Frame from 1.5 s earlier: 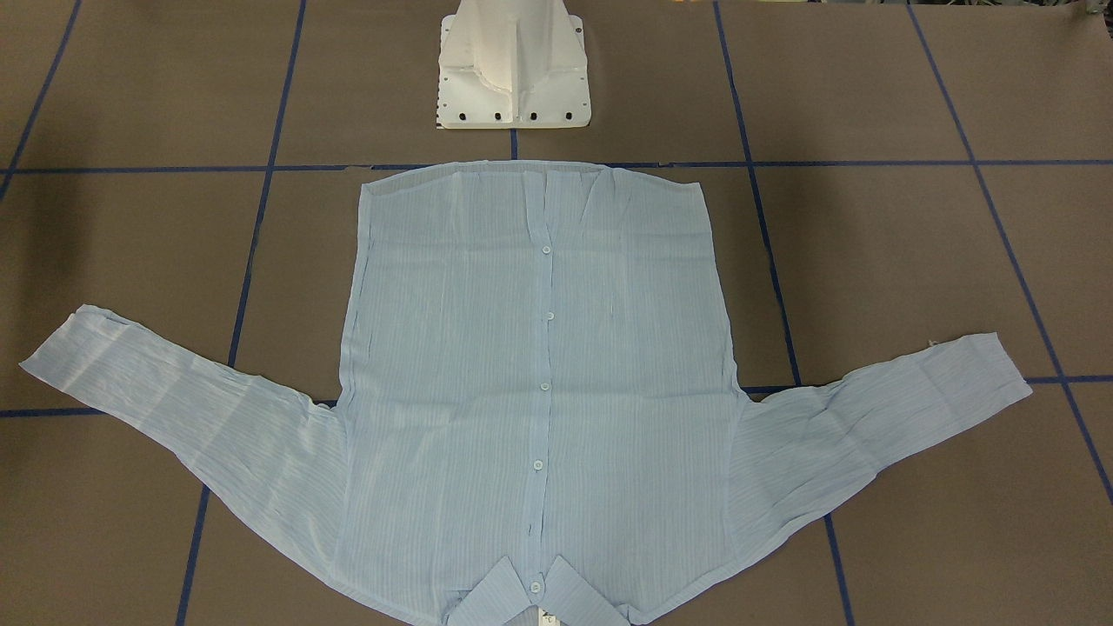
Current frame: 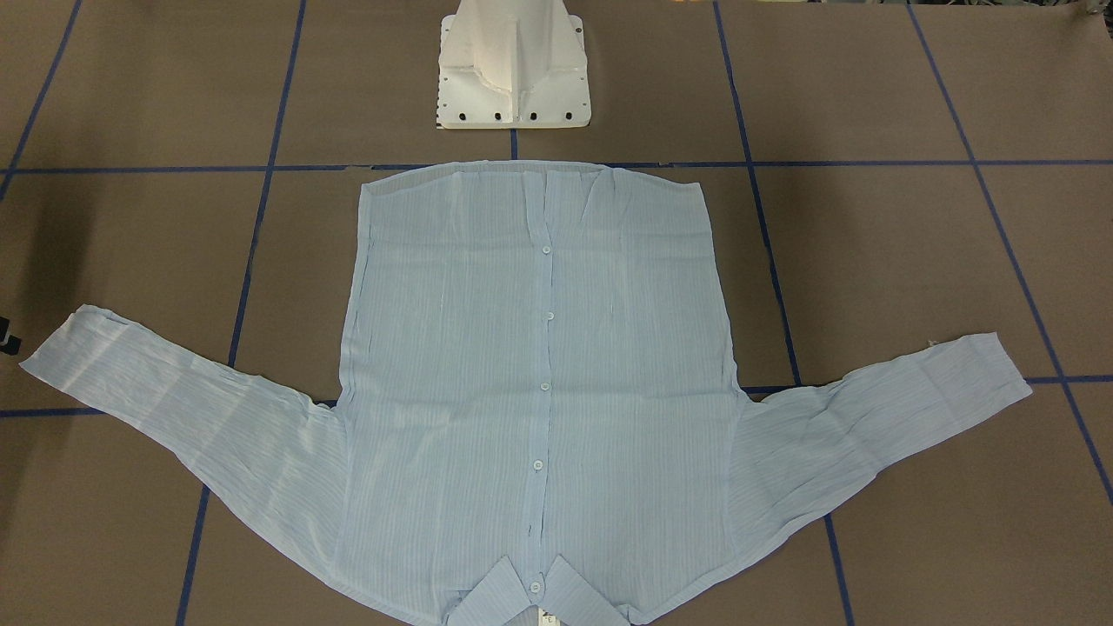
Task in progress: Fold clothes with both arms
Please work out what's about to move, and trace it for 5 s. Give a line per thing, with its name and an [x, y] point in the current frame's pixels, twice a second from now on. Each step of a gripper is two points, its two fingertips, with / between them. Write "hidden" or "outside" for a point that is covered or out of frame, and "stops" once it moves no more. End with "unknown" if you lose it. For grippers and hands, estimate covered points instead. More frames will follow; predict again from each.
light blue button-up shirt: [532, 403] [532, 403] [532, 403] [532, 403] [532, 403] [532, 403] [532, 403] [532, 403] [537, 403] [547, 403] [557, 403]
robot's right gripper: [16, 349]/outside [41, 360]/outside [44, 357]/outside [43, 357]/outside [49, 359]/[3, 361] [54, 358]/[8, 361] [49, 358]/[16, 360] [35, 359]/[35, 359] [56, 354]/[56, 354] [210, 361]/[210, 361] [403, 405]/[403, 405]

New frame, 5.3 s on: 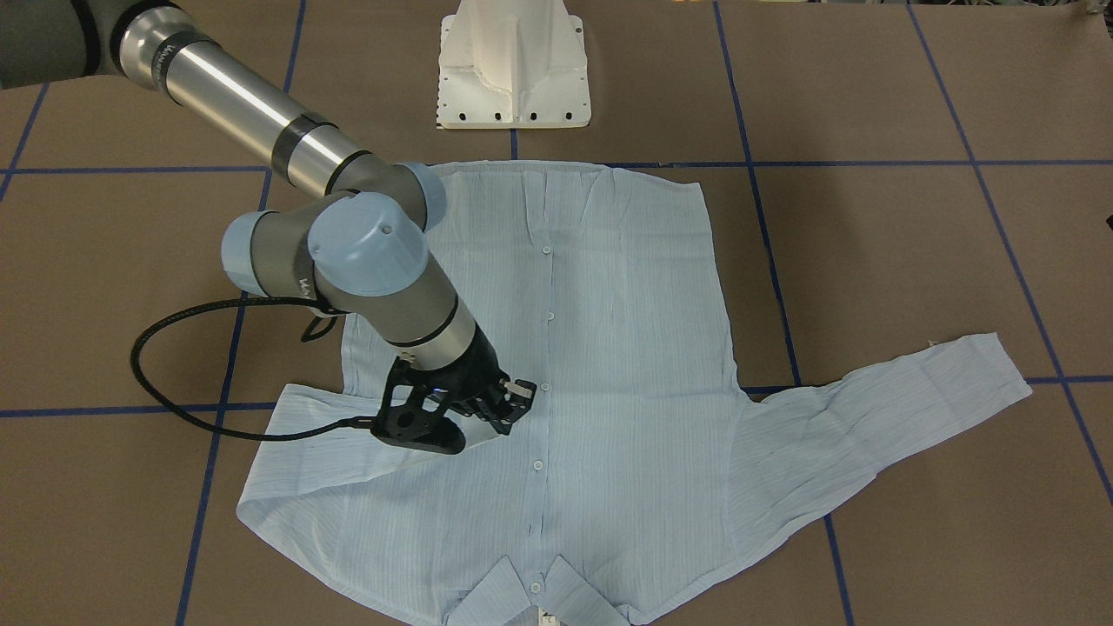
robot's left gripper: outside/[1111, 229] outside/[1111, 225] outside/[1108, 239] [1098, 339]/[1038, 327] [1017, 363]/[960, 359] [1029, 352]/[978, 353] [1024, 333]/[984, 344] [1008, 330]/[971, 342] [1002, 332]/[972, 341] [984, 338]/[982, 339] [956, 355]/[955, 355]
robot's right gripper: [507, 428]/[507, 428] [599, 417]/[599, 417] [633, 406]/[617, 404] [676, 392]/[613, 382] [652, 352]/[583, 341] [570, 342]/[505, 332] [545, 329]/[482, 321] [539, 325]/[476, 318] [539, 324]/[476, 317] [538, 323]/[476, 316] [525, 315]/[464, 309]

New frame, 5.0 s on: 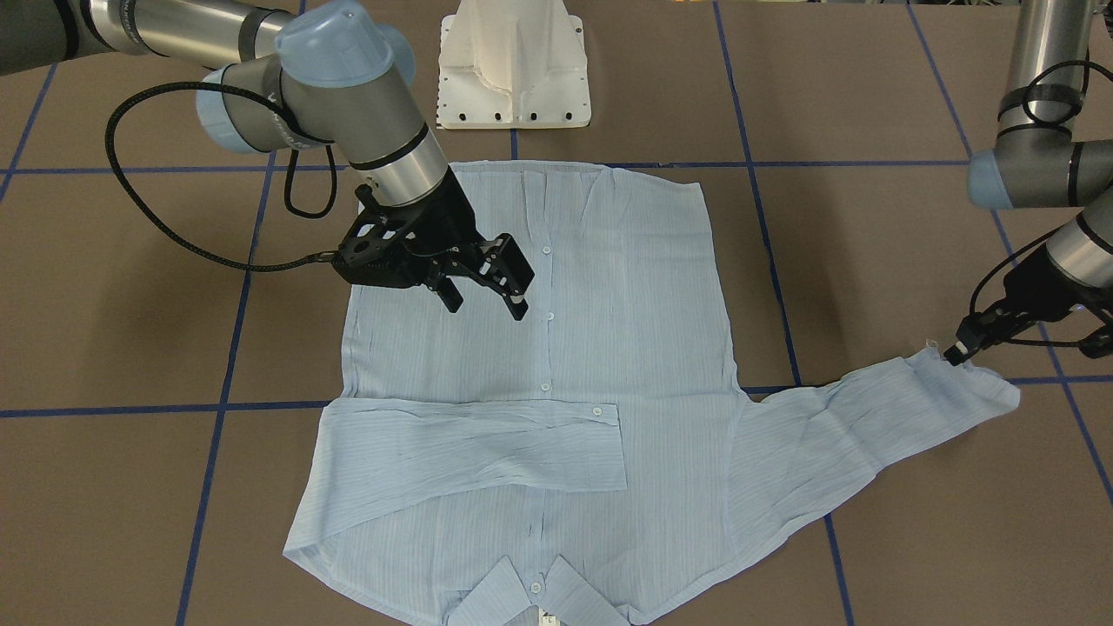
light blue button-up shirt: [570, 400] [555, 399] [539, 399] [530, 398] stops
robot's left gripper: [949, 361]/[949, 361] [779, 414]/[778, 414] [501, 381]/[500, 381] [408, 356]/[390, 359] [438, 317]/[372, 324] [555, 249]/[492, 242] [615, 237]/[553, 226] [623, 243]/[561, 233] [623, 244]/[561, 235] [624, 245]/[562, 236] [631, 244]/[571, 239]
robot's right gripper: [521, 316]/[460, 309] [421, 337]/[359, 331] [247, 364]/[183, 358] [174, 368]/[110, 361] [197, 357]/[135, 349] [332, 291]/[283, 276] [399, 215]/[359, 194] [401, 192]/[365, 170] [387, 196]/[354, 175] [379, 194]/[362, 183] [376, 184]/[376, 184]

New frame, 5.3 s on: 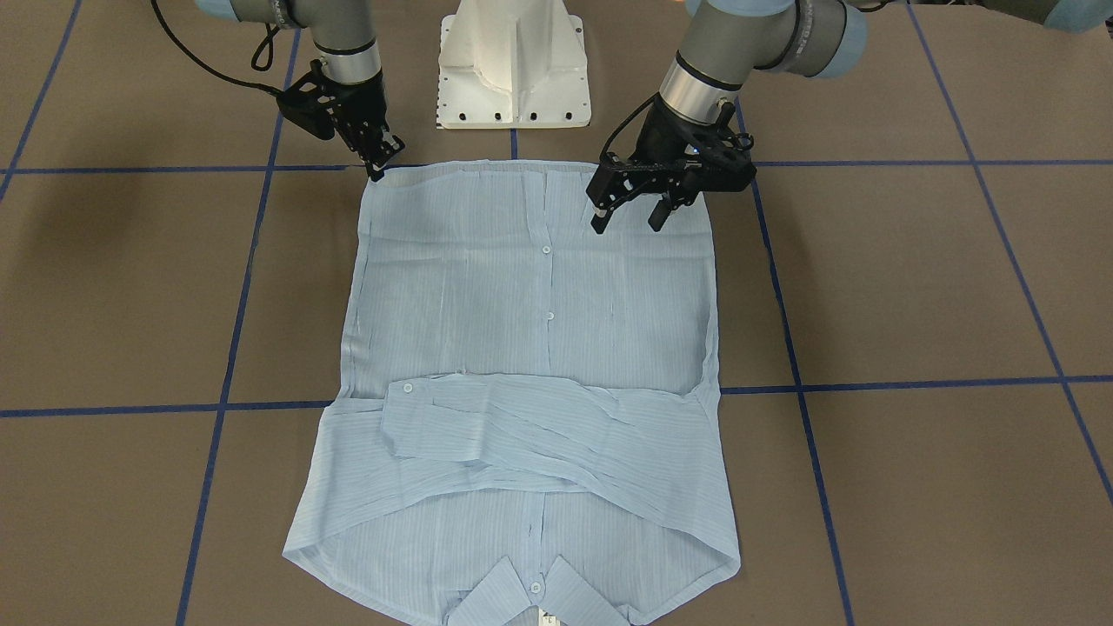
light blue button-up shirt: [529, 398] [529, 398] [529, 398] [529, 398] [529, 398] [529, 398] [529, 397] [529, 396] [527, 387] [525, 379] [524, 371]
robot's left gripper: [651, 230]/[598, 231] [722, 196]/[675, 204] [730, 186]/[688, 195] [719, 185]/[682, 193] [714, 188]/[684, 195] [709, 190]/[685, 196] [701, 192]/[690, 195] [689, 184]/[689, 184] [678, 159]/[678, 159] [668, 128]/[668, 128] [660, 116]/[660, 116]
robot's right gripper: [378, 180]/[377, 180] [379, 178]/[379, 177] [380, 177]/[380, 177] [379, 178]/[379, 177] [380, 177]/[380, 177] [380, 177]/[380, 177] [380, 177]/[380, 177] [380, 177]/[380, 177] [373, 162]/[373, 162] [372, 134]/[372, 134] [369, 133]/[368, 133]

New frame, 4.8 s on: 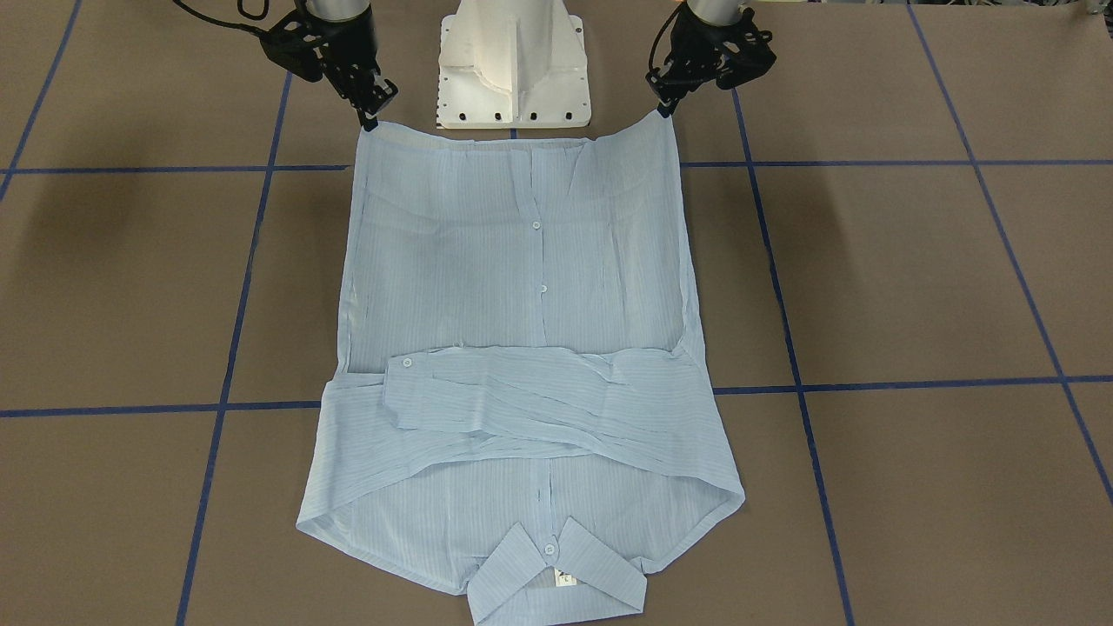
light blue button-up shirt: [523, 374] [525, 369] [525, 376] [526, 411] [527, 445] [527, 453] stops
robot's left gripper: [663, 117]/[662, 117] [672, 134]/[671, 134] [718, 186]/[718, 186] [750, 259]/[750, 259] [772, 359]/[771, 359] [758, 430]/[757, 431] [755, 460]/[755, 460] [742, 473]/[742, 473] [732, 479]/[732, 480] [730, 481]/[729, 482] [730, 477]/[720, 483]
robot's right gripper: [371, 130]/[371, 130] [368, 145]/[368, 145] [346, 177]/[346, 177] [316, 245]/[316, 245] [305, 349]/[305, 348] [292, 437]/[292, 436] [299, 480]/[298, 480] [296, 503]/[296, 502] [290, 509]/[290, 509] [293, 510]/[291, 508] [327, 503]/[291, 474]

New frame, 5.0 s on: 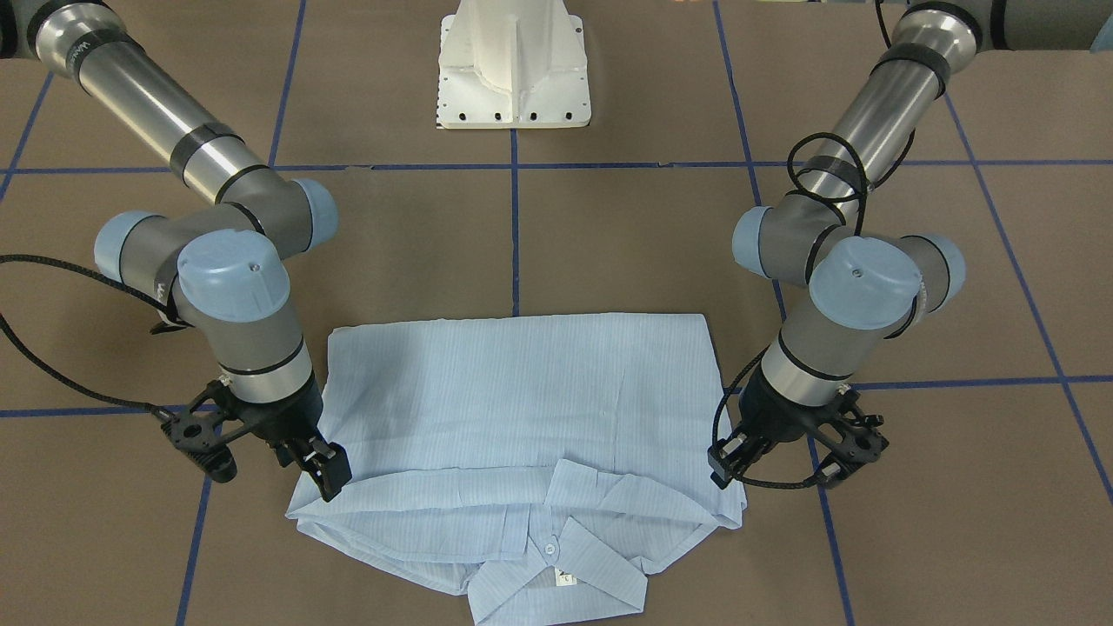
light blue button-up shirt: [523, 454] [523, 454] [520, 449] [508, 435] [496, 421] [468, 362] [426, 261] [419, 247] stops
robot's left gripper: [731, 476]/[720, 483] [776, 470]/[755, 483] [805, 460]/[785, 473] [809, 459]/[789, 472] [805, 457]/[786, 469] [746, 395]/[726, 402] [696, 307]/[675, 311] [634, 255]/[605, 262] [623, 238]/[593, 252] [610, 233]/[582, 246] [608, 250]/[588, 259]
robot's right gripper: [330, 495]/[292, 465] [348, 384]/[305, 356] [359, 360]/[318, 333] [358, 356]/[331, 338] [340, 318]/[339, 318] [332, 192]/[332, 192] [357, 77]/[356, 76] [375, 89]/[346, 68] [378, 192]/[345, 160] [363, 226]/[332, 192] [359, 234]/[329, 200]

